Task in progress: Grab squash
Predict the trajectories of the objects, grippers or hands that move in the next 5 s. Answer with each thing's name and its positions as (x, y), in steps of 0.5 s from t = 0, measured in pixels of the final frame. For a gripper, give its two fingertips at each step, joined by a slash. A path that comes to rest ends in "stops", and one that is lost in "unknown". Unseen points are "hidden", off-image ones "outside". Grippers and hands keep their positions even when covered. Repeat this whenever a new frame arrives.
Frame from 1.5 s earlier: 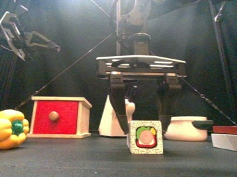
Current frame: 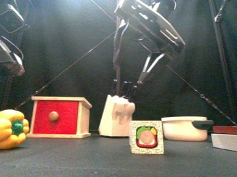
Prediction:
yellow squash: (9, 129) (9, 129) (9, 129) (9, 129) (14, 130) (19, 129) (27, 128) (29, 127) (29, 127) (30, 127) (33, 127)
left gripper: outside outside outside outside (0, 131)/(15, 127) (0, 131)/(19, 127) (0, 126)/(25, 124) (5, 125)/(35, 126) (11, 125)/(46, 128) (17, 126)/(54, 129) (24, 130)/(55, 127)
right gripper: (116, 68)/(139, 84) (114, 65)/(135, 80) (113, 61)/(132, 77) (113, 58)/(130, 75) (114, 59)/(131, 76) (115, 58)/(132, 75) (117, 52)/(133, 70) (118, 51)/(134, 70) (119, 52)/(135, 70) stops

